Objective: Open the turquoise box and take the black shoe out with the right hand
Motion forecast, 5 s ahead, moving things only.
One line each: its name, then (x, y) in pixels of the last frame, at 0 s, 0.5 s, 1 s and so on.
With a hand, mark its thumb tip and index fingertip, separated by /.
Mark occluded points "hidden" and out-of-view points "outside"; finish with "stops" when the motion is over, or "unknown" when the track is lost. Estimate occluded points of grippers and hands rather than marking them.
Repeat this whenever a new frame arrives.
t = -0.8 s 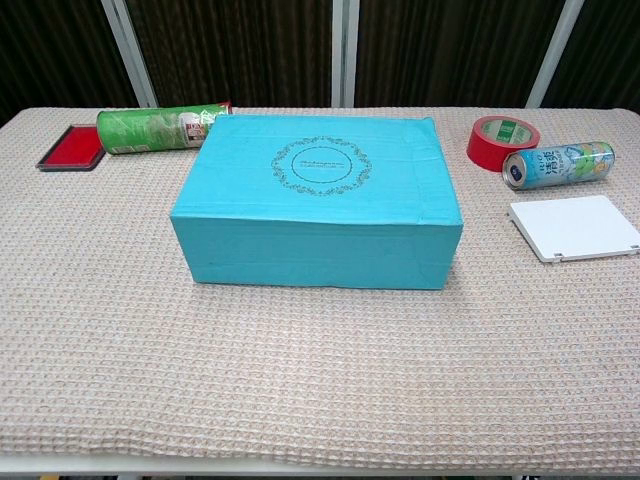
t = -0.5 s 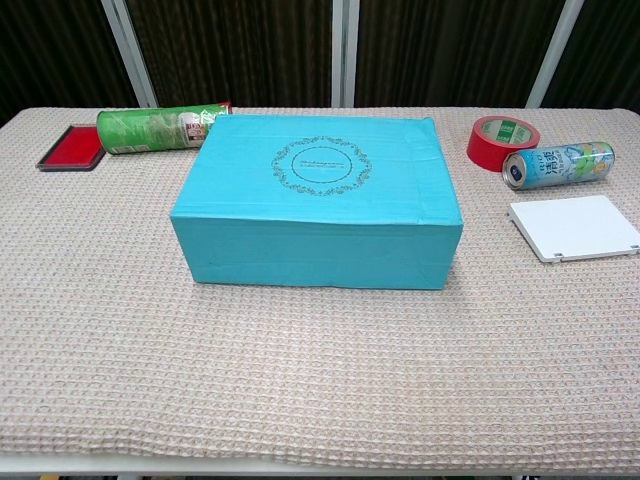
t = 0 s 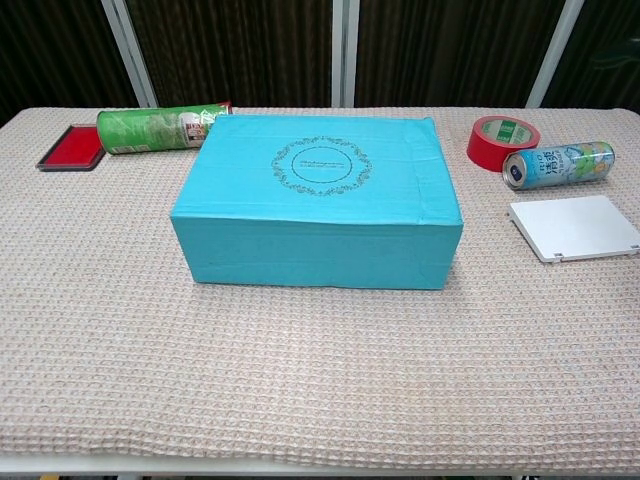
turquoise box: (317, 200) (317, 200) (295, 199) (282, 190) (300, 159) (309, 155) (311, 168) (311, 179) stops
black shoe: hidden hidden hidden hidden (327, 193) (330, 190) (329, 187) (330, 187) (330, 188) (313, 180) (302, 110)
right robot hand: (638, 150)/(592, 62) (481, 195)/(422, 102) (446, 184)/(393, 123) (421, 165)/(382, 130) (432, 108)/(435, 82) (420, 42)/(434, 54) outside (449, 90)/(466, 5) (408, 166)/(363, 86) (363, 188)/(304, 131) (356, 120)/(309, 64)

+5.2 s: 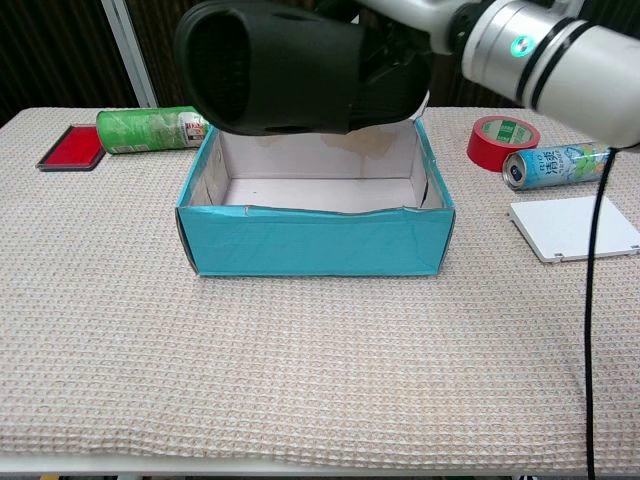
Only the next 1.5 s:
black shoe: (302, 68) (535, 183) (533, 281) (499, 301)
right robot hand: (362, 82)/(316, 18) (595, 172)/(529, 107) (598, 272)/(509, 202) (590, 226)/(517, 105)

